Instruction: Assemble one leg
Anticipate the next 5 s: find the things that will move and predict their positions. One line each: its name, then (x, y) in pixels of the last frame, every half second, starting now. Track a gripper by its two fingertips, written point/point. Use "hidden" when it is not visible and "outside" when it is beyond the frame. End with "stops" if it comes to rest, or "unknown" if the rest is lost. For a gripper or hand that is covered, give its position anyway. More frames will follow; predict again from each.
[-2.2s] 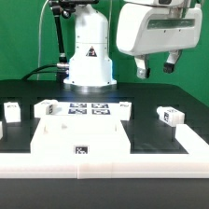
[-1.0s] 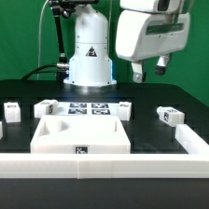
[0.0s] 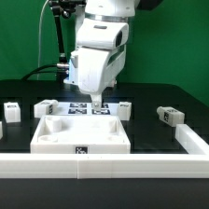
white square tabletop: (81, 136) (81, 136) (81, 136) (81, 136) (82, 136) (83, 136) (111, 138) (139, 141) (144, 141) stops
gripper: (98, 108)/(106, 96) (89, 118)/(89, 106) (81, 131)/(82, 117) (81, 129)/(82, 120) (82, 125)/(82, 124) (82, 125)/(82, 124) (116, 127)/(115, 126) (140, 131)/(140, 130) (141, 133)/(139, 127) (142, 137)/(138, 124) (144, 126)/(142, 114)

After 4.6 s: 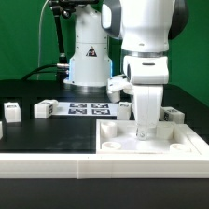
white table leg with tags: (171, 116) (171, 116) (171, 116) (171, 116) (171, 116) (171, 116) (171, 116) (171, 116) (171, 116) (169, 116) (167, 108)
gripper: (142, 137)/(138, 124) (147, 120)/(145, 109) (152, 111)/(152, 102) (153, 111)/(169, 104) (169, 111)/(193, 107) (167, 111)/(192, 107) (165, 114)/(190, 111) (161, 115)/(185, 112) (159, 118)/(184, 115) (166, 118)/(177, 116) (166, 116)/(177, 115)

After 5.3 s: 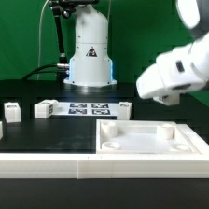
white table leg with tags: (166, 96) (169, 89) (172, 86) (174, 89) (174, 96) (176, 101) (182, 112) (188, 118) (190, 120) (188, 120) (187, 122)
gripper: (164, 94)/(176, 92) (167, 88)/(179, 87) (168, 80)/(181, 78) (169, 82)/(183, 80) (168, 85)/(184, 83) (166, 90)/(182, 89) (175, 101)/(191, 100) (180, 105)/(196, 103) (182, 106)/(198, 105) (179, 106)/(195, 105) (178, 110)/(194, 109)

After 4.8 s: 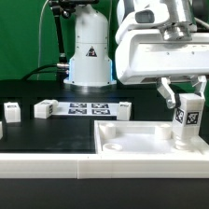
white table leg with tags: (187, 120) (186, 126) stops
gripper: (179, 106)/(195, 105) (178, 114)/(193, 113) (177, 117)/(193, 115) (167, 118)/(201, 115) (166, 111)/(200, 109) (166, 113)/(200, 110) (166, 117)/(201, 111) (168, 117)/(196, 112) (174, 116)/(190, 113) (176, 115)/(195, 115) (179, 114)/(196, 117)

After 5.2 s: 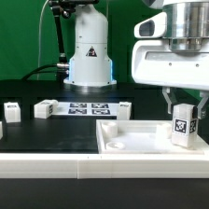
gripper: (179, 114)/(195, 117) (172, 112)/outside (169, 116)/outside (170, 119)/(207, 118) (174, 120)/(194, 118) (175, 120)/(191, 119) (173, 120)/(192, 121) (178, 121)/(195, 123) (178, 120)/(193, 124) (166, 120)/(206, 124) (166, 121)/(207, 121)

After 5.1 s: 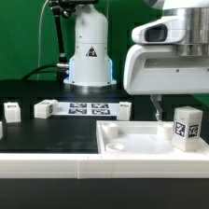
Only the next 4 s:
gripper: (167, 121)/(207, 120) (171, 122)/(205, 118) (181, 120)/(196, 119) (180, 120)/(198, 119) (180, 119)/(198, 121) (183, 118)/(198, 122) (175, 116)/(207, 125) (170, 118)/outside (169, 120)/outside

